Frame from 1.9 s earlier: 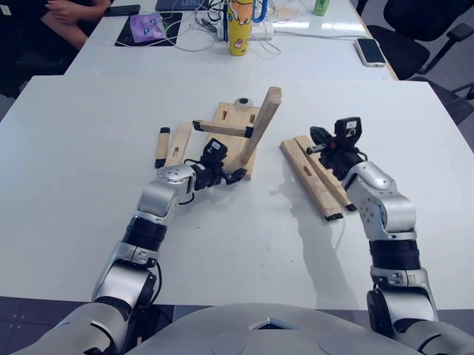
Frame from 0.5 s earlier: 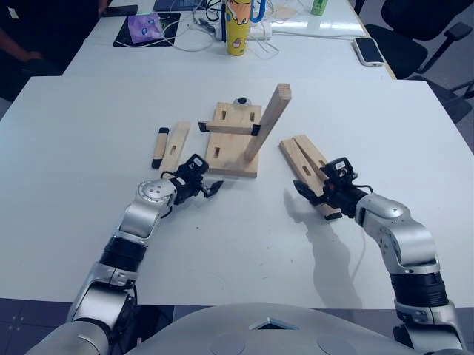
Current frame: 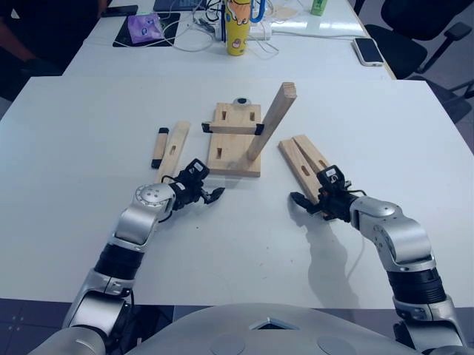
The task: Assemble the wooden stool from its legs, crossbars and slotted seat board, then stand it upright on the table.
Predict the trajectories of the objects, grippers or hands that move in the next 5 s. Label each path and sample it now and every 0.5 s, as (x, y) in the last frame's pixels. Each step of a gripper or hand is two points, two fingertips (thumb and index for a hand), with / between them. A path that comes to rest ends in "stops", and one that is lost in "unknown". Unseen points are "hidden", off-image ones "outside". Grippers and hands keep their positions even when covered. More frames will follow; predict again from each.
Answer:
wooden stool leg: (308, 179) (298, 180) (298, 135) (299, 78) (267, 140) (247, 178) (240, 179) (215, 169) (189, 159) (188, 160) (193, 164)
left gripper: (199, 169)/(225, 188) (205, 175)/(225, 195) (213, 171)/(233, 190) (218, 166)/(238, 183) (227, 148)/(237, 162) (235, 144)/(238, 155) (234, 155)/(237, 165) (204, 143)/(213, 156) (175, 132)/(188, 147) (176, 136)/(187, 148) (185, 145)/(192, 152)
right gripper: (290, 193)/(320, 180) (290, 191)/(310, 182) (296, 157)/(313, 154) (304, 115)/(318, 118) (277, 170)/(288, 164) (261, 205)/(270, 193) (260, 205)/(269, 193) (253, 185)/(267, 176) (245, 165)/(265, 159) (247, 157)/(266, 152) (250, 151)/(267, 148)
hand on the left: outside (77, 46)/(79, 50) (88, 26)/(91, 30) (101, 1)/(105, 5) (123, 2)/(126, 7) (136, 3)/(139, 7) outside outside outside outside outside

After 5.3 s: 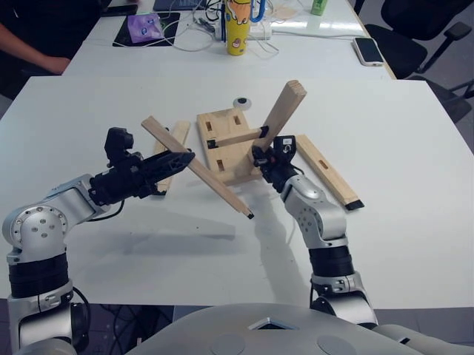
slotted wooden seat board: (230, 146) (241, 151) (253, 155) (254, 155) (255, 155) (254, 154) (254, 154) (254, 154) (252, 155) (253, 155) (261, 156)
wooden stool leg: (277, 121) (294, 127) (311, 132) (312, 131) (313, 130) (312, 130) (311, 130) (310, 131) (307, 133) (309, 135) (318, 137)
black-tipped wooden crossbar: (237, 138) (253, 143) (268, 149) (269, 148) (270, 148) (270, 148) (269, 147) (268, 147) (265, 149) (266, 149) (272, 150)
wooden stool leg: (196, 166) (187, 152) (178, 137) (195, 138) (210, 140) (214, 143) (218, 145) (217, 146) (217, 143) (220, 147) (226, 147)
left gripper: (190, 150)/(196, 155) (183, 137)/(191, 144) (175, 124)/(186, 133) (195, 126)/(207, 141) (213, 128)/(224, 148) (217, 131)/(226, 150) (221, 133)/(228, 152) (219, 133)/(226, 153) (220, 132)/(227, 151) (224, 135)/(229, 156) (231, 136)/(235, 157)
right gripper: (253, 147)/(267, 146) (266, 170)/(282, 168) (278, 193)/(297, 189) (266, 181)/(276, 178) (256, 171)/(259, 169) (255, 171)/(258, 169) (254, 170)/(257, 168) (251, 171)/(254, 169) (244, 173)/(247, 171) (246, 173)/(249, 170) (256, 170)/(259, 168)
hand on the left: (68, 60)/(69, 66) (66, 62)/(67, 68) (64, 65)/(64, 70) (61, 66)/(64, 71) (60, 67)/(63, 71) (61, 67)/(63, 72) (62, 68)/(64, 72) (63, 68)/(64, 72) stops
hand on the right: outside outside (98, 7)/(104, 7) outside outside outside outside outside outside (132, 2)/(138, 4) (135, 2)/(141, 4)

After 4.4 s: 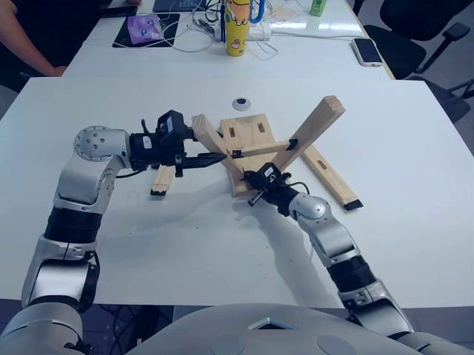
slotted wooden seat board: (252, 155) (260, 155) (266, 157) (270, 159) (272, 160) (269, 158) (271, 158) (272, 158) (272, 158) (278, 158) (283, 157)
wooden stool leg: (307, 135) (317, 137) (324, 139) (328, 142) (329, 143) (327, 140) (331, 136) (332, 138) (333, 138) (341, 139) (346, 139)
black-tipped wooden crossbar: (264, 149) (271, 150) (276, 152) (280, 154) (282, 154) (281, 153) (285, 149) (287, 149) (287, 149) (294, 151) (298, 152)
wooden stool leg: (218, 146) (225, 147) (231, 147) (236, 146) (237, 146) (237, 146) (239, 147) (240, 149) (240, 149) (248, 147) (253, 147)
left gripper: (222, 135)/(227, 156) (229, 136)/(233, 157) (235, 136)/(239, 156) (240, 136)/(245, 154) (243, 137)/(248, 154) (241, 136)/(248, 153) (243, 138)/(250, 155) (245, 139)/(251, 157) (245, 139)/(252, 157) (253, 138)/(259, 156) (258, 138)/(264, 156)
right gripper: (244, 173)/(247, 171) (254, 170)/(257, 168) (261, 170)/(264, 168) (263, 172)/(266, 170) (259, 175)/(262, 174) (257, 179)/(260, 177) (252, 155)/(256, 152) (258, 182)/(261, 179) (267, 145)/(271, 142) (274, 133)/(277, 130) (280, 155)/(284, 153)
hand on the left: (64, 67)/(64, 72) (66, 67)/(67, 71) (68, 67)/(69, 72) (67, 71)/(70, 75) (60, 72)/(65, 76) (47, 71)/(52, 75) (43, 68)/(48, 73) (41, 69)/(47, 74) stops
hand on the right: (132, 1)/(138, 4) (134, 2)/(140, 4) (136, 3)/(142, 5) (138, 5)/(145, 9) (139, 6)/(146, 10) (133, 3)/(139, 5) stops

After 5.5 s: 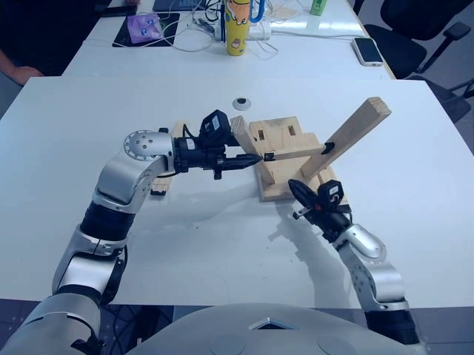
slotted wooden seat board: (284, 157) (286, 160) (286, 159) (272, 162) (253, 161) (252, 155) (250, 149) (249, 143) stops
wooden stool leg: (346, 138) (351, 142) (350, 140) (334, 141) (310, 137) (305, 133) (300, 128) (295, 124) (298, 126) (295, 126) (292, 126)
black-tipped wooden crossbar: (298, 152) (304, 155) (303, 154) (288, 156) (267, 153) (262, 147) (257, 140) (253, 134) (256, 135) (253, 136) (251, 136)
wooden stool leg: (253, 149) (259, 149) (259, 149) (244, 152) (229, 152) (224, 143) (219, 134) (214, 125) stops
left gripper: (256, 141)/(263, 158) (264, 139)/(270, 157) (264, 138)/(271, 157) (250, 142)/(257, 161) (235, 143)/(243, 161) (201, 121)/(214, 140) (167, 99)/(185, 118) (133, 77)/(156, 96) (153, 37)/(164, 41) outside (231, 39)/(236, 41)
right gripper: (288, 181)/(291, 179) (290, 173)/(293, 171) (285, 172)/(289, 170) (261, 177)/(263, 174) (244, 175)/(246, 173) (241, 169)/(243, 167) (238, 163)/(240, 161) (235, 157)/(238, 155) (250, 158)/(253, 157) (243, 164)/(246, 163) (238, 164)/(241, 163)

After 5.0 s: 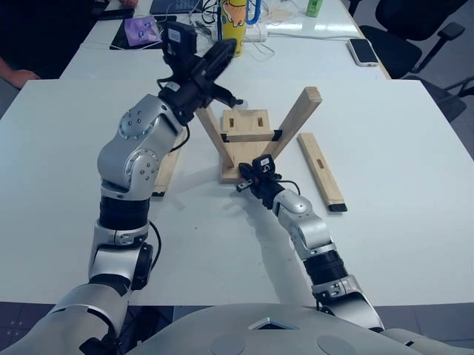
slotted wooden seat board: (246, 145) (247, 143) (249, 141) (250, 141) (250, 141) (250, 141) (249, 141) (247, 141) (247, 141) (248, 155) (250, 179)
wooden stool leg: (292, 126) (292, 124) (294, 123) (295, 123) (295, 123) (294, 122) (291, 122) (287, 123) (285, 123) (268, 119) (241, 112)
black-tipped wooden crossbar: (251, 136) (250, 135) (253, 131) (255, 131) (255, 131) (254, 130) (251, 129) (247, 129) (246, 129) (237, 131) (224, 135)
wooden stool leg: (213, 129) (211, 126) (214, 123) (216, 121) (216, 121) (216, 121) (213, 120) (209, 119) (207, 118) (204, 129) (198, 147)
left gripper: (231, 39)/(236, 41) (213, 38)/(218, 40) (184, 38)/(191, 38) (151, 84)/(162, 83) (171, 76)/(177, 75) (184, 74)/(188, 74) (176, 76)/(181, 75) (168, 91)/(173, 91) (196, 127)/(201, 129) (197, 144)/(200, 146) (179, 146)/(182, 149)
right gripper: (238, 164)/(241, 163) (237, 161)/(240, 160) (237, 158)/(240, 157) (248, 147)/(251, 145) (317, 103)/(320, 102) (323, 100)/(327, 99) (318, 103)/(322, 102) (328, 95)/(331, 94) (294, 116)/(297, 114) (271, 131)/(273, 128) (255, 142)/(257, 139)
hand on the left: (33, 73)/(39, 78) (34, 72)/(40, 77) (39, 71)/(45, 76) (50, 68)/(56, 73) (60, 67)/(63, 71) (64, 67)/(64, 72) (65, 67)/(64, 73) (67, 65)/(65, 71) outside outside outside

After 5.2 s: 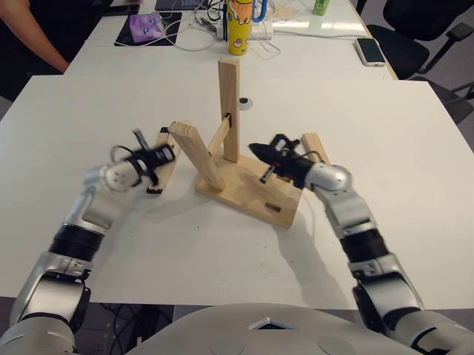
slotted wooden seat board: (250, 189) (250, 189) (254, 187) (240, 176) (239, 172) stops
wooden stool leg: (230, 109) (230, 109) (250, 105) (273, 102) (279, 100) stops
black-tipped wooden crossbar: (219, 136) (219, 136) (230, 129) (241, 113) (245, 108) stops
wooden stool leg: (196, 155) (196, 155) (200, 139) (207, 107) (210, 99) stops
black-tipped wooden crossbar: (160, 147) (160, 147) (161, 147) (159, 148) (159, 148) (159, 148) (159, 148) (157, 147) (154, 146) (152, 139) (181, 136)
left gripper: (172, 147)/(174, 150) (194, 201)/(195, 204) (218, 186)/(219, 189) (211, 162)/(212, 165) (186, 127)/(195, 131) (146, 128)/(160, 130) (140, 147)/(155, 147) (148, 147)/(162, 147) (147, 148)/(159, 149) (145, 141)/(157, 143) (172, 137)/(185, 145)
right gripper: (249, 146)/(250, 143) (275, 162)/(277, 159) (281, 173)/(283, 170) (268, 176)/(269, 173) (279, 147)/(281, 145) (278, 148)/(285, 145) (261, 150)/(270, 145) (255, 154)/(263, 149) (254, 155)/(262, 151) (248, 155)/(257, 151) (241, 145)/(249, 140)

